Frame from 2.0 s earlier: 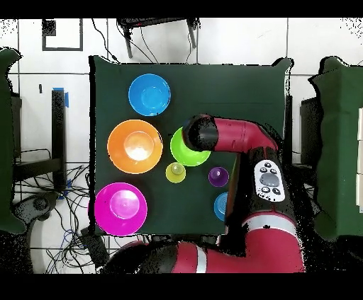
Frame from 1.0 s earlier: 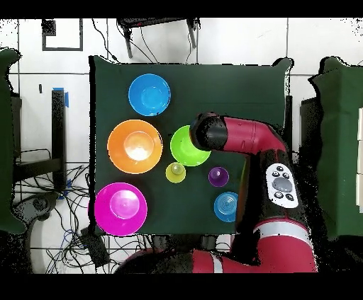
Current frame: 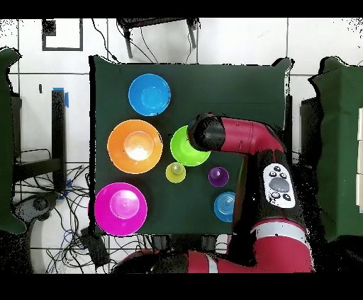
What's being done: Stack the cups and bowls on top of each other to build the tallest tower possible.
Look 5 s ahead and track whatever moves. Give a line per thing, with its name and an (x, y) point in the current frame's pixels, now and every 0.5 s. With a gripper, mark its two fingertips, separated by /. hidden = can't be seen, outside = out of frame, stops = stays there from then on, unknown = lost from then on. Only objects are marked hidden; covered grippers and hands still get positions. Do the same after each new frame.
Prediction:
green bowl: (191, 145) (191, 145) (191, 145) (191, 145) (191, 145) (191, 144) (186, 143) (181, 142) (183, 138) (184, 132) (185, 127)
gripper: (209, 119)/(220, 120) (206, 119)/(217, 120) (197, 121)/(208, 121) (196, 124)/(207, 124) (204, 133)/(215, 134) (208, 138)/(218, 140) (199, 138)/(210, 138) (199, 137)/(200, 137) (200, 134)/(201, 134) (203, 123)/(204, 123) (203, 121)/(204, 121)

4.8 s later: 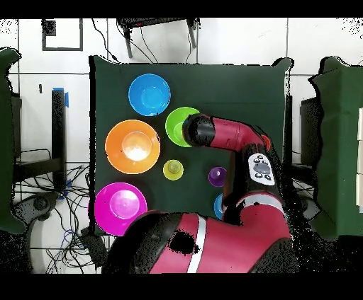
green bowl: (185, 127) (183, 127) (175, 124) (168, 120) (167, 113) (168, 101) (164, 87) (157, 85) (156, 92) (157, 92) (153, 89)
gripper: (203, 120)/(204, 120) (202, 120)/(202, 120) (189, 123)/(189, 123) (187, 120)/(187, 120) (188, 113)/(188, 113) (192, 101)/(192, 101) (187, 85)/(187, 85) (175, 86)/(175, 86) (173, 95)/(173, 95) (175, 94)/(175, 94) (171, 88)/(171, 88)

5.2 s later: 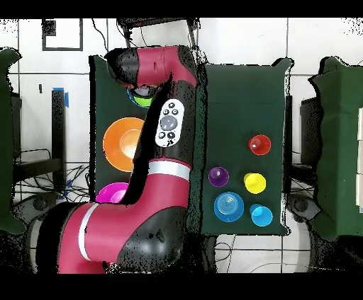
green bowl: (150, 86) (147, 87) (148, 85) (155, 83) (160, 82) (162, 82) (175, 81) (185, 82) (187, 83) (185, 85) (185, 87)
blue bowl: (147, 87) (146, 87) (147, 87) (155, 85) (161, 84) (162, 85) (172, 84) (182, 83) (184, 83) stops
gripper: (167, 85)/(167, 85) (163, 85)/(163, 85) (165, 85)/(165, 85) (175, 83)/(175, 83) (180, 86)/(180, 86) (181, 86)/(181, 86) (192, 85)/(192, 85) (203, 87)/(203, 87) (203, 89)/(203, 89) (202, 91)/(202, 91) (201, 97)/(201, 97)

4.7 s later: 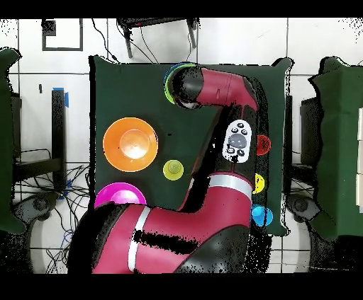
green bowl: (185, 85) (185, 88) (188, 87) (189, 88) (189, 89) (190, 93) (190, 98) (190, 101) (189, 101) (187, 100) (184, 99)
blue bowl: (184, 83) (185, 86) (186, 88) (187, 88) (188, 89) (189, 92) (189, 95) stops
gripper: (202, 93)/(202, 93) (202, 96)/(202, 96) (207, 93)/(207, 93) (208, 92)/(208, 92) (208, 94)/(208, 94) (207, 103)/(207, 103) (208, 104)/(208, 104) (209, 105)/(209, 105) (208, 106)/(208, 106) (202, 106)/(202, 106) (201, 106)/(201, 106)

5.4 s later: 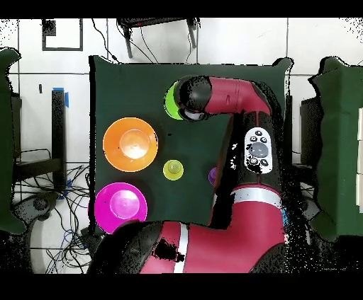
green bowl: (186, 100) (189, 100) (190, 101) (190, 100) (190, 100) (190, 101) (190, 102) (190, 103) (189, 105) (189, 112) (190, 115)
blue bowl: (188, 96) (189, 98) (190, 100) (190, 99) (190, 99) (190, 100) (189, 101) (189, 101) (188, 104) (188, 111) (189, 114)
gripper: (203, 106)/(203, 106) (205, 109)/(205, 109) (206, 110)/(206, 110) (208, 108)/(208, 108) (208, 108)/(208, 108) (207, 109)/(207, 109) (206, 112)/(206, 112) (205, 114)/(205, 114) (204, 115)/(204, 115) (205, 122)/(205, 122) (206, 126)/(206, 126)

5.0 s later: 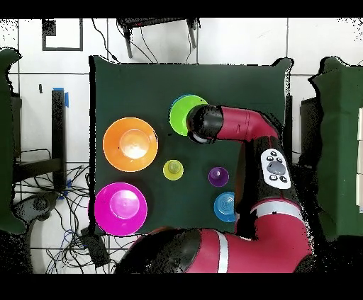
gripper: (206, 126)/(206, 126) (207, 128)/(207, 128) (203, 126)/(213, 131) (203, 127)/(214, 131) (202, 128)/(212, 132) (192, 120)/(203, 124) (176, 98)/(187, 101) (165, 85)/(176, 88) (166, 90)/(177, 93) (166, 92)/(176, 94) (166, 85)/(176, 87)

